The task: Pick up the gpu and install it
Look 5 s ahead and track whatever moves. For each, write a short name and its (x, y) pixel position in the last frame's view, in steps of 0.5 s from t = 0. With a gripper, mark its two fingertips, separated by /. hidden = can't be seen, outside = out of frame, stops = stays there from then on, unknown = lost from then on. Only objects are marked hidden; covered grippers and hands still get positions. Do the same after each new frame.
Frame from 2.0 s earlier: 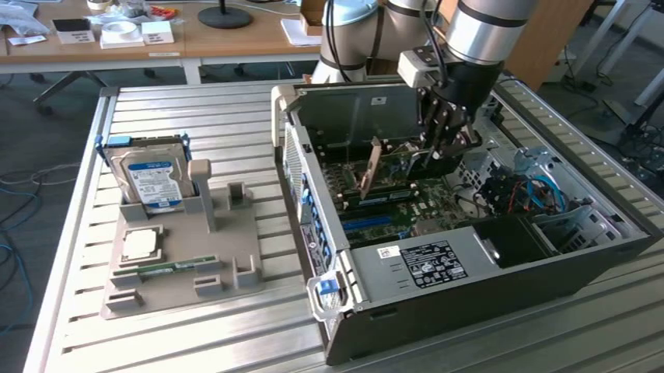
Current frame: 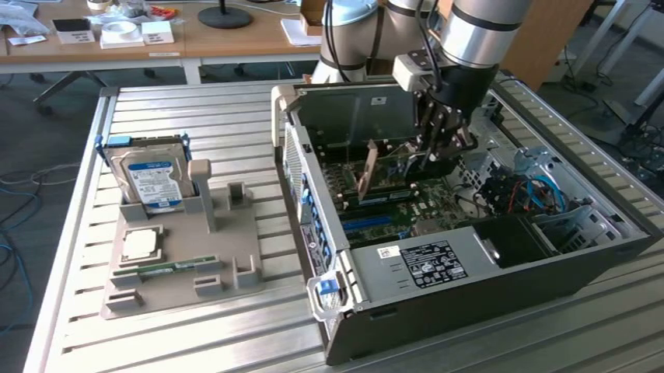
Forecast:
graphics card: (406, 173) (405, 174) (404, 176) (403, 177) (402, 179) (402, 180) (402, 180) (399, 181) stops
gripper: (421, 159)/(426, 167) (420, 162)/(425, 169) (419, 163)/(425, 170) (419, 165)/(424, 172) (418, 166)/(423, 174) (418, 166)/(423, 174) (417, 167)/(422, 175) (416, 168)/(421, 175) stops

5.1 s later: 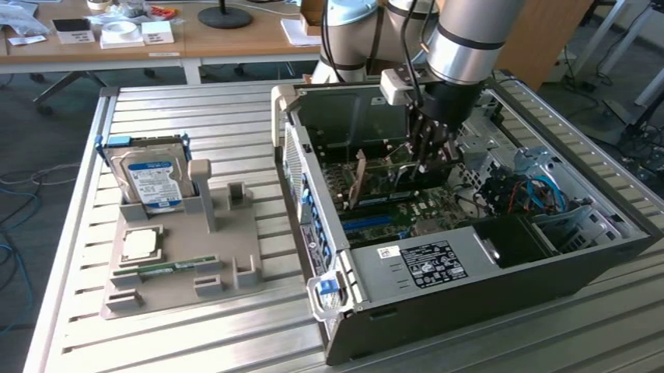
graphics card: (394, 181) (394, 182) (393, 182) (392, 182) (390, 183) (388, 184) (386, 185) (385, 186) stops
gripper: (413, 170)/(417, 178) (413, 171)/(417, 179) (413, 171)/(417, 179) (411, 172)/(415, 179) (410, 172)/(414, 180) (406, 173)/(410, 181) (404, 174)/(408, 182) (404, 175)/(408, 184) (401, 177)/(405, 186) stops

